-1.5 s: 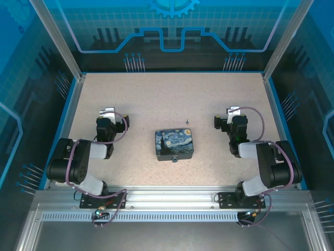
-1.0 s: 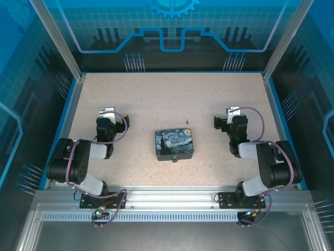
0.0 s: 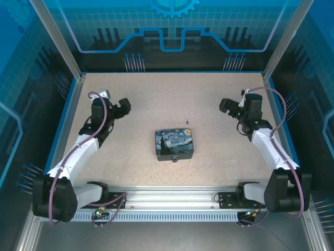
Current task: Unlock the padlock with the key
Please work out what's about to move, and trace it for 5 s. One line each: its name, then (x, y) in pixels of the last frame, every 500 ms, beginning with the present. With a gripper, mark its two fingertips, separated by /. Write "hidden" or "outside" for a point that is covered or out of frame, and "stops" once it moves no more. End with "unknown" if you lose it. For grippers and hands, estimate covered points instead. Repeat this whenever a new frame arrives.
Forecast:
Starry Night tin box: (174, 144) (172, 144) (169, 143) (159, 136) (162, 126) (164, 124) (163, 124) stops
small metal padlock: (175, 159) (173, 159) (172, 159) (160, 150) (164, 139) (167, 137) (164, 138) stops
robot's left gripper: (108, 108)/(125, 102) (137, 143)/(153, 137) (149, 144)/(164, 138) (140, 138)/(153, 129) (144, 128)/(158, 120) (146, 126)/(160, 119) (142, 124)/(156, 116) (141, 124)/(154, 117) stops
robot's right gripper: (224, 102)/(240, 108) (195, 143)/(206, 145) (186, 148)/(192, 149) (171, 137)/(176, 138) (167, 121)/(179, 125) (185, 110)/(195, 113) (184, 120)/(189, 121) (185, 119)/(191, 120) (186, 121)/(192, 121) stops

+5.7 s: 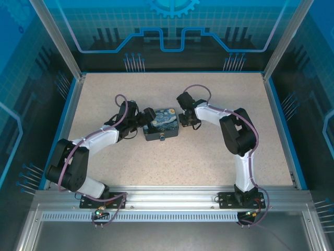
Starry Night tin box: (161, 124) (161, 124) (161, 124) (168, 125) (174, 126) stops
small metal padlock: (162, 138) (162, 138) (162, 138) (168, 139) (174, 140) stops
small silver key: hidden hidden hidden hidden (195, 153) (197, 155) (201, 160) hidden hidden hidden (197, 159)
robot's left gripper: (139, 123)/(152, 115) (139, 119)/(153, 111) (141, 122)/(155, 114) (154, 124)/(167, 116) (153, 124)/(167, 116) (144, 128)/(157, 119) stops
robot's right gripper: (185, 123)/(189, 123) (189, 126)/(190, 126) (197, 126)/(197, 126) (203, 134)/(204, 134) (201, 142)/(201, 142) (191, 152)/(200, 152) (196, 153)/(205, 154) (194, 160)/(203, 160) (193, 163)/(201, 162) (182, 158)/(190, 156) (191, 153)/(199, 150)

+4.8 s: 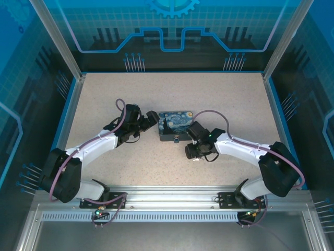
small silver key: (197, 159) (197, 159) hidden hidden hidden hidden hidden (198, 168) stops
robot's left gripper: (143, 128)/(156, 118) (143, 127)/(156, 117) (143, 126)/(157, 117) (144, 125)/(157, 115) (146, 124)/(159, 114) (148, 124)/(161, 114) (149, 121)/(162, 112) stops
robot's right gripper: (190, 154)/(198, 151) (189, 156)/(197, 154) (190, 161)/(199, 159) (191, 162)/(200, 160) (192, 163)/(200, 160) (194, 165)/(201, 162) (195, 166)/(202, 163) (196, 165)/(198, 164) (196, 164)/(196, 164) (193, 165)/(199, 163) (195, 167)/(200, 165)

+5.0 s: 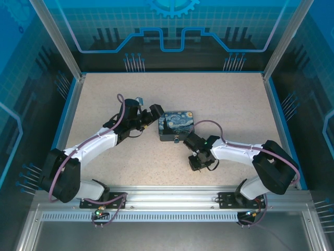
small silver key: (199, 169) hidden hidden hidden (188, 152) (187, 151) (187, 150) (187, 149) (187, 149) (187, 148) (188, 146)
robot's left gripper: (150, 121)/(162, 111) (150, 121)/(162, 111) (150, 119)/(162, 110) (150, 122)/(164, 113) (168, 130)/(179, 124) (178, 137)/(184, 134) (183, 141)/(187, 139) (186, 139)/(189, 137) (189, 139)/(189, 139) (188, 138)/(188, 138) (181, 135)/(187, 131)
robot's right gripper: (195, 167)/(200, 164) (195, 167)/(199, 165) (196, 166)/(196, 166) (190, 157)/(190, 157) (188, 149)/(188, 149) (187, 147)/(187, 147) (187, 145)/(187, 145) (187, 144)/(187, 144) (187, 144)/(187, 144) (188, 143)/(188, 143) (188, 141)/(189, 141)

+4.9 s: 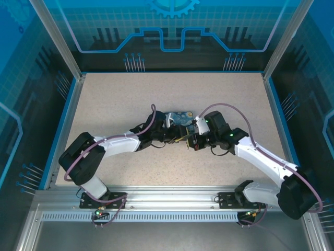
small silver key: (188, 146) (186, 144) (185, 141) (185, 140) (185, 139) (185, 136) (180, 125) (172, 118) (168, 113) stops
robot's left gripper: (184, 136)/(188, 133) (176, 132)/(184, 127) (180, 133)/(187, 128) (186, 135)/(191, 130) (190, 132)/(190, 132) (188, 132)/(188, 132) (180, 120)/(180, 120) (171, 112)/(171, 112) (166, 105)/(166, 105) (164, 103)/(164, 103) (163, 103)/(163, 103)
robot's right gripper: (188, 142)/(188, 142) (186, 141)/(186, 141) (185, 137)/(185, 137) (184, 136)/(184, 136) (184, 136)/(184, 136) (183, 136)/(190, 131) (188, 127)/(195, 129) (184, 114)/(188, 118) (176, 109)/(177, 113) (167, 109)/(168, 112) (166, 110)/(166, 110)

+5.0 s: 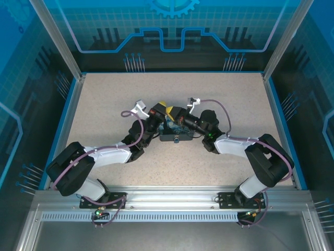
small silver key: (166, 112) (175, 111) (176, 113) (177, 113) (177, 113) (177, 114) (175, 115) (173, 116) (169, 113) (168, 111) (168, 110)
robot's left gripper: (163, 103)/(163, 103) (159, 107)/(164, 102) (168, 115)/(173, 111) (174, 112)/(177, 108) (175, 114)/(178, 111) (177, 114)/(178, 113) (177, 114)/(177, 114) (171, 113)/(171, 113) (167, 108)/(167, 108) (167, 106)/(167, 106) (165, 106)/(165, 106)
robot's right gripper: (166, 110)/(166, 110) (176, 111)/(176, 111) (178, 116)/(178, 116) (179, 116)/(179, 116) (179, 116)/(179, 116) (179, 115)/(179, 115) (181, 113)/(183, 118) (193, 112)/(201, 120) (187, 113)/(193, 121) (177, 110)/(178, 115) (172, 106)/(172, 110)

